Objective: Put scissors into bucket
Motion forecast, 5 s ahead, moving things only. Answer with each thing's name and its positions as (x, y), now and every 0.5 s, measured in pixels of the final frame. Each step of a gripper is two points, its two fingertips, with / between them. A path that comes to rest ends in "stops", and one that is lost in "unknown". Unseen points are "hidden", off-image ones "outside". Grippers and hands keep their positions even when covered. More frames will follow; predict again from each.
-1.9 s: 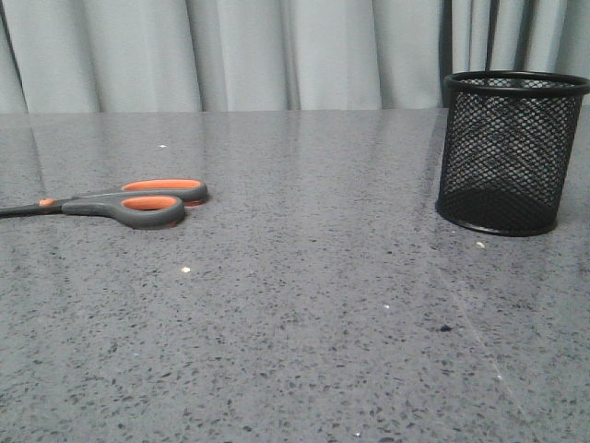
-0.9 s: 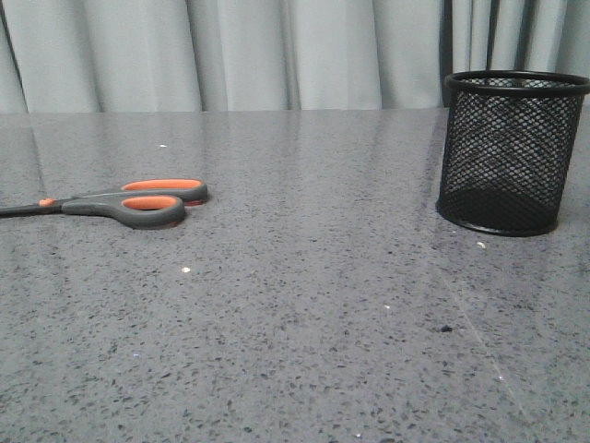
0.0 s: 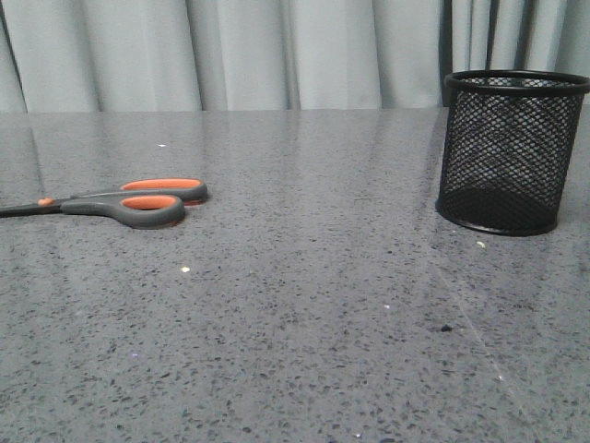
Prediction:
grey and orange scissors: (103, 203) (103, 203) (103, 203) (103, 203) (103, 203) (103, 203) (120, 190) (84, 102) (18, 5) hidden hidden
robot's left gripper: outside outside (50, 146)/(30, 169) (69, 173)/(47, 198) (58, 188)/(42, 210) (80, 196)/(65, 217) (86, 201)/(79, 212) (109, 99)/(108, 107) outside outside outside

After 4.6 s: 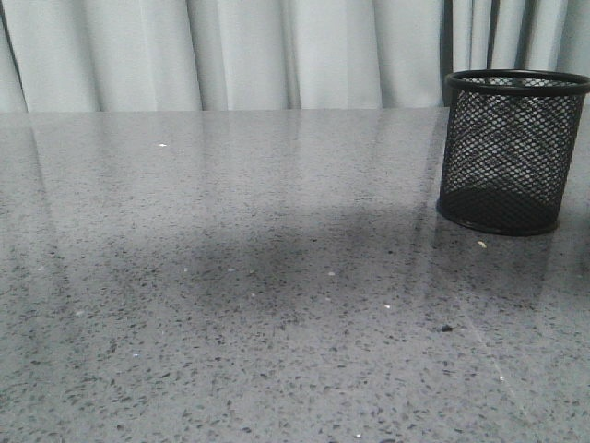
grey and orange scissors: hidden hidden hidden (380, 4) (494, 26) (521, 52) (534, 82) (545, 95) (538, 96) stops
black mesh bucket: (509, 152) (509, 152) (509, 152) (509, 152) (509, 152) (513, 148) (522, 144) (522, 144) (517, 146) stops

